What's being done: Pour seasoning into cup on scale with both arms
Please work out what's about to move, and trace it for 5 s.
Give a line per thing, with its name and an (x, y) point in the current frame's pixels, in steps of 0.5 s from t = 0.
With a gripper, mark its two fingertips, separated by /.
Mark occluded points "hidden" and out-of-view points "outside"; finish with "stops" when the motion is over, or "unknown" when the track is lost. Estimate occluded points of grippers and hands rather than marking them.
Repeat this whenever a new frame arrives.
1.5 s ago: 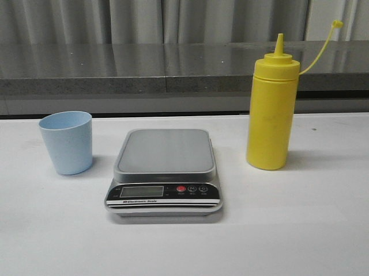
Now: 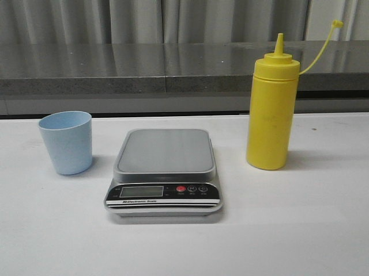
light blue cup: (67, 142) (67, 142) (67, 142) (66, 141) (65, 140) (80, 135) (119, 122) (157, 110) (166, 117) (167, 121) (167, 121)
robot's left gripper: outside outside (16, 89)/(46, 88) (30, 118)/(58, 117) (34, 135)/(55, 134) (46, 130)/(48, 130) (82, 72)/(84, 72) (147, 85)/(149, 85) (150, 105)/(155, 105) (145, 86)/(160, 86) (126, 37)/(126, 37)

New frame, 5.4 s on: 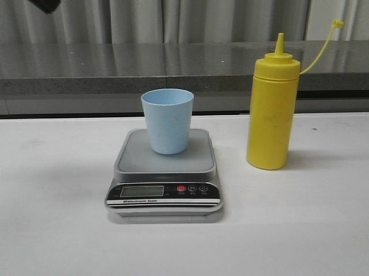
robot's left gripper: (44, 2)/(44, 2) outside outside outside outside stops
robot's right gripper: outside outside outside outside outside outside outside outside (317, 95)/(361, 98) (282, 107)/(322, 104) (260, 112)/(296, 110)

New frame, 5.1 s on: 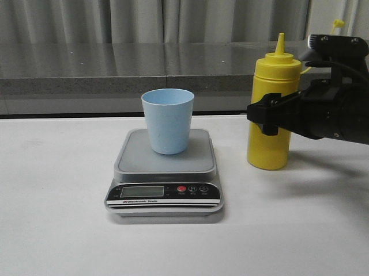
yellow squeeze bottle: (273, 109) (273, 109) (275, 106) (270, 99) (257, 87) (245, 75) (240, 62) (243, 60) (246, 64) (263, 59) (273, 76)
robot's right gripper: (258, 113)/(293, 112) (249, 106)/(279, 105) (251, 106)/(279, 106) (240, 101)/(265, 90) (237, 102)/(250, 78) (231, 98)/(230, 68) (230, 83)/(218, 52) (235, 79)/(223, 48) (227, 84)/(237, 55) (233, 70)/(258, 58) (251, 72)/(278, 65)

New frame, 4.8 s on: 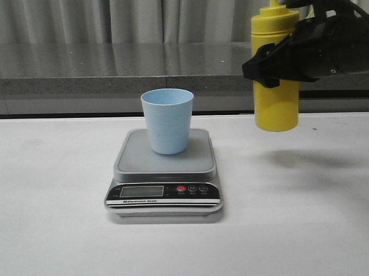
yellow squeeze bottle: (276, 67) (270, 89) (269, 98) (268, 107) stops
robot's right gripper: (250, 72)/(277, 63) (245, 88)/(272, 82) (246, 106)/(272, 99) (245, 104)/(274, 97) (255, 100)/(286, 93) (323, 78)/(326, 77) outside outside outside outside outside

